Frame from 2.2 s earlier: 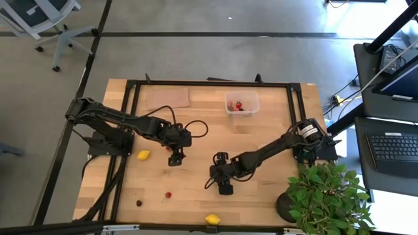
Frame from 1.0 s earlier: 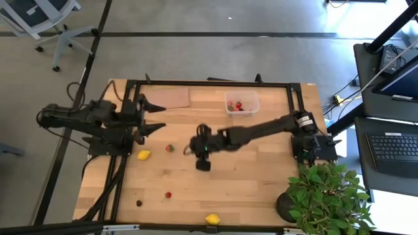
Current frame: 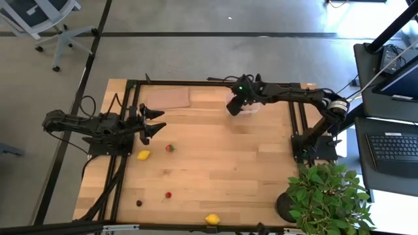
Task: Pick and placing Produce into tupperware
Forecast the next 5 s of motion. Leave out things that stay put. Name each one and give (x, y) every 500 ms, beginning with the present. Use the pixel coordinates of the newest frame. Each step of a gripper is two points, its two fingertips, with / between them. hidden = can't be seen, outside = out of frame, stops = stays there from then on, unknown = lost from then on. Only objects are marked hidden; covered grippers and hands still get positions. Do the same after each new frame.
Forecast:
robot's left gripper: (165, 113)/(166, 123) (165, 112)/(167, 123) (165, 112)/(167, 122) (167, 118)/(167, 129) (173, 132)/(174, 144) (170, 141)/(170, 153) (169, 142)/(169, 153) (170, 145)/(170, 153) (171, 146)/(171, 151) (180, 144)/(180, 149) (202, 122)/(203, 128)
robot's right gripper: (231, 102)/(234, 98) (235, 102)/(239, 99) (230, 102)/(237, 96) (220, 118)/(221, 111) (220, 131)/(222, 123) (220, 131)/(222, 123) (219, 131)/(222, 123) (219, 131)/(222, 123) (220, 131)/(222, 124) (219, 129)/(224, 126) (212, 125)/(216, 121)

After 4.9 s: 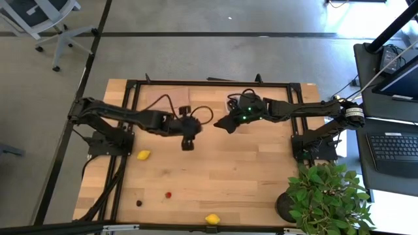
strawberry with green top: hidden (207, 118) (207, 117) (210, 116) (212, 114) (212, 115) (212, 115) (212, 115) (217, 116) hidden hidden
robot's left gripper: (199, 125)/(200, 131) (208, 114)/(209, 121) (208, 112)/(208, 119) (213, 111)/(213, 118) (215, 111)/(216, 117) (215, 111)/(216, 118) (215, 112)/(216, 119) (215, 113)/(216, 123) (208, 113)/(210, 128) (186, 122)/(190, 135) (180, 126)/(185, 139)
robot's right gripper: (214, 126)/(218, 122) (210, 122)/(212, 118) (209, 124)/(210, 117) (208, 119)/(209, 113) (208, 119)/(208, 112) (208, 118)/(208, 114) (208, 117)/(208, 114) (208, 118)/(208, 115) (212, 118)/(213, 115) (235, 100)/(240, 98) (237, 106)/(243, 104)

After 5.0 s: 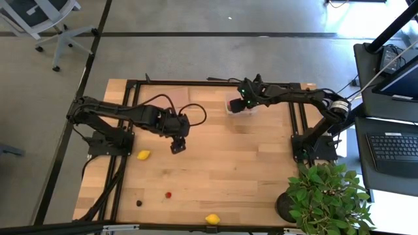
yellow lemon: (144, 155) (144, 155) (144, 155) (144, 155) (144, 155) (144, 155) (144, 155) hidden (180, 136) (188, 128) (190, 126)
robot's left gripper: (180, 126)/(185, 139) (178, 126)/(183, 140) (153, 127)/(161, 138) (144, 145)/(153, 153) (141, 149)/(148, 158) (140, 153)/(147, 162) (141, 154)/(145, 160) (158, 153)/(160, 159) (185, 133)/(186, 142) (192, 123)/(193, 133) (196, 121)/(197, 130)
robot's right gripper: (237, 106)/(243, 104) (232, 107)/(240, 104) (213, 104)/(218, 99) (207, 119)/(211, 111) (207, 119)/(211, 111) (207, 119)/(211, 111) (207, 119)/(211, 111) (214, 123)/(220, 118) (207, 125)/(211, 118) (201, 130)/(203, 121) (200, 141)/(198, 128)

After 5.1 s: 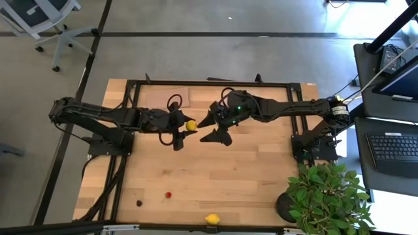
yellow lemon: (191, 126) (192, 124) (196, 119) (197, 118) (197, 117) (197, 116) (196, 116) (196, 117) (197, 118) hidden hidden
robot's left gripper: (196, 121)/(197, 130) (197, 119)/(198, 129) (200, 115)/(202, 126) (201, 112)/(203, 123) (201, 111)/(203, 122) (201, 110)/(203, 121) (201, 111)/(203, 122) (201, 110)/(203, 122) (201, 112)/(203, 124) (190, 120)/(193, 131) (185, 125)/(188, 135)
robot's right gripper: (200, 141)/(198, 128) (195, 129)/(198, 118) (192, 124)/(196, 114) (192, 124)/(193, 115) (192, 123)/(192, 116) (192, 122)/(192, 117) (192, 122)/(192, 116) (192, 122)/(192, 116) (192, 123)/(192, 117) (200, 122)/(203, 116) (234, 102)/(241, 98)

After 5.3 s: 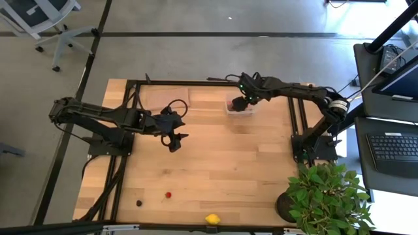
red cherry: (168, 195) (168, 195) (168, 195) (168, 195) (168, 195) hidden hidden hidden hidden (178, 149) (183, 147)
robot's left gripper: (185, 125)/(188, 135) (185, 126)/(188, 136) (175, 145)/(175, 154) (165, 159)/(166, 169) (162, 175)/(165, 184) (166, 185)/(171, 194) (165, 190)/(170, 199) (167, 191)/(170, 196) (171, 186)/(173, 191) (178, 151)/(179, 156) (182, 146)/(184, 151)
robot's right gripper: (242, 104)/(249, 100) (238, 104)/(247, 99) (213, 123)/(218, 114) (206, 151)/(206, 137) (205, 161)/(206, 147) (206, 165)/(207, 152) (207, 165)/(207, 152) (207, 165)/(207, 152) (205, 163)/(211, 152) (193, 163)/(198, 154) (184, 148)/(190, 141)

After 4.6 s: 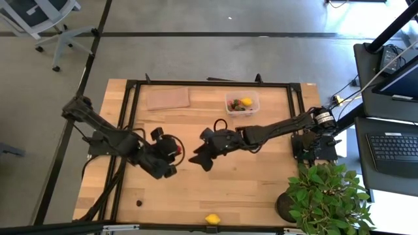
red cherry: (178, 149) (184, 147) (190, 144) hidden hidden hidden hidden hidden hidden hidden hidden
robot's left gripper: (179, 147)/(180, 152) (184, 146)/(186, 151) (192, 141)/(193, 146) (192, 138)/(194, 144) (192, 140)/(194, 145) (191, 140)/(193, 146) (192, 141)/(193, 145) (192, 142)/(193, 145) (190, 146)/(191, 147) (182, 159)/(182, 162) (181, 161)/(181, 166)
robot's right gripper: (189, 161)/(194, 153) (184, 146)/(190, 140) (185, 146)/(190, 139) (186, 144)/(188, 141) (187, 144)/(188, 142) (203, 137)/(206, 135) (224, 106)/(227, 104) (235, 102)/(238, 100) (230, 103)/(234, 101) (213, 141)/(214, 136) (209, 172)/(210, 165)

